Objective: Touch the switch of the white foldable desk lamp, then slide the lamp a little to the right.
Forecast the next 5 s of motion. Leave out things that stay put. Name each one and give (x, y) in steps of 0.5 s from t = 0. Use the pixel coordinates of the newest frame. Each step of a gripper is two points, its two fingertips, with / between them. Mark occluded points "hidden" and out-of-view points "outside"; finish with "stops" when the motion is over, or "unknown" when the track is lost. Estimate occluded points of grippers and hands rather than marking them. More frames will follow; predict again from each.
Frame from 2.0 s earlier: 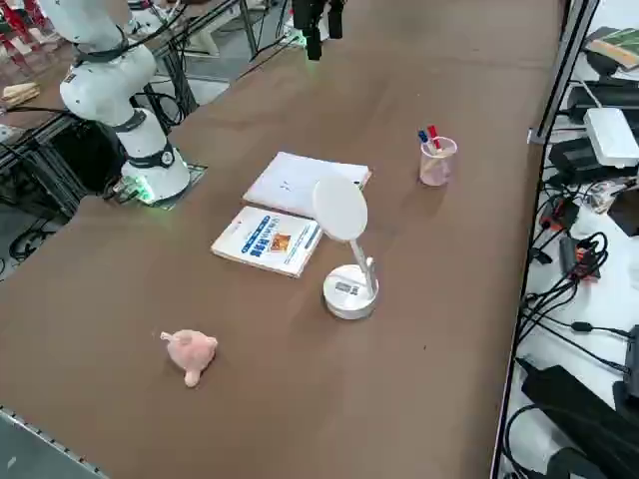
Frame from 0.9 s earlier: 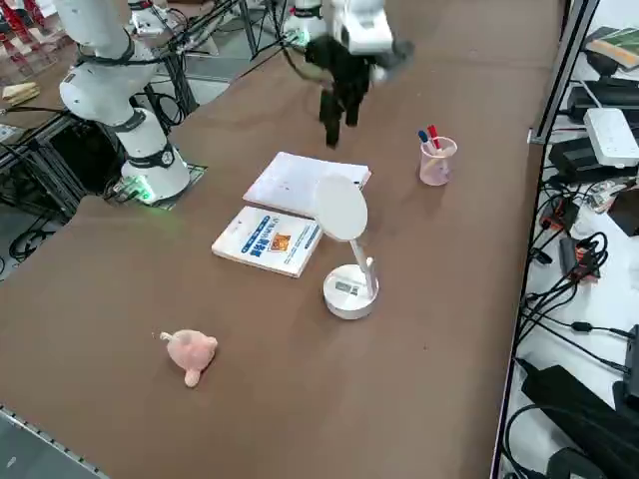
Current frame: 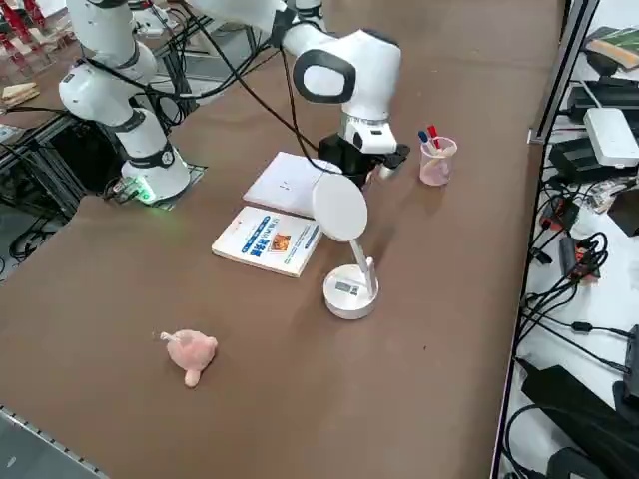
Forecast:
gripper: (334, 229)/(349, 213) (339, 246)/(350, 231) (345, 250)/(353, 238) (350, 256)/(357, 243) (351, 261)/(357, 248) (351, 269)/(358, 255) (351, 274)/(359, 258) (354, 272)/(361, 256) (358, 272)/(365, 256) (359, 271)/(365, 255) (362, 253)/(365, 242)

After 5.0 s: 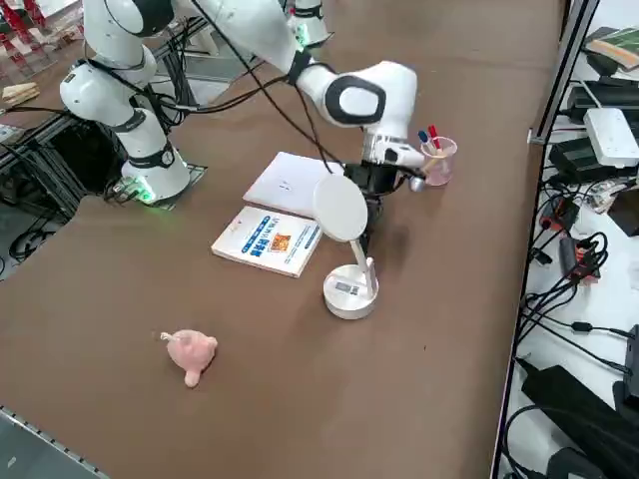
white foldable desk lamp: (347, 247) (347, 247) (347, 247) (347, 247) (347, 247) (347, 247) (348, 247) (349, 247) (344, 247) (322, 243) (300, 239)
gripper: (362, 253)/(365, 242) (382, 227)/(365, 217) (405, 235)/(372, 225) (406, 243)/(368, 234) (389, 254)/(350, 241) (385, 267)/(345, 254) (379, 274)/(348, 264) (368, 274)/(362, 272) (368, 274)/(362, 272) (343, 275)/(337, 271) (316, 279)/(312, 274)

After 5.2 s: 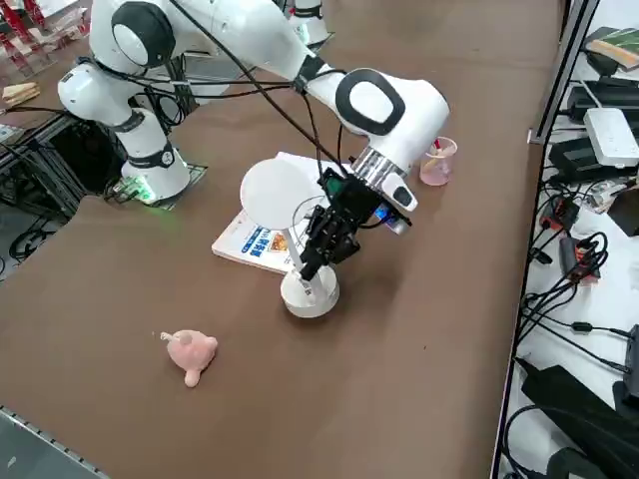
white foldable desk lamp: (290, 237) (285, 242) (280, 247) (281, 251) (283, 253) (284, 256) stops
gripper: (303, 275)/(300, 270) (291, 279)/(289, 275) (289, 286)/(287, 281) (289, 288)/(287, 283) (293, 293)/(287, 278) (301, 295)/(290, 271) (340, 273)/(318, 251) (397, 198)/(366, 189) (391, 126)/(366, 115) (348, 58)/(337, 43) (307, 22)/(315, 8)

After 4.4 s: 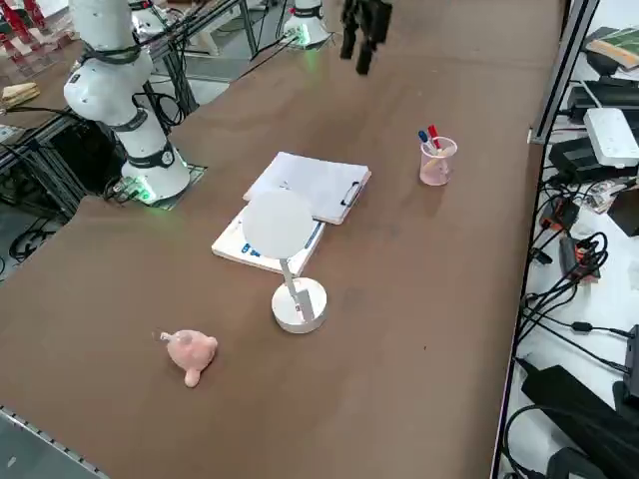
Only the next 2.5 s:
gripper: (360, 72)/(344, 57) (313, 29)/(319, 15) (316, 21)/(330, 6) (301, 17)/outside (293, 8)/outside (296, 28)/(320, 10)

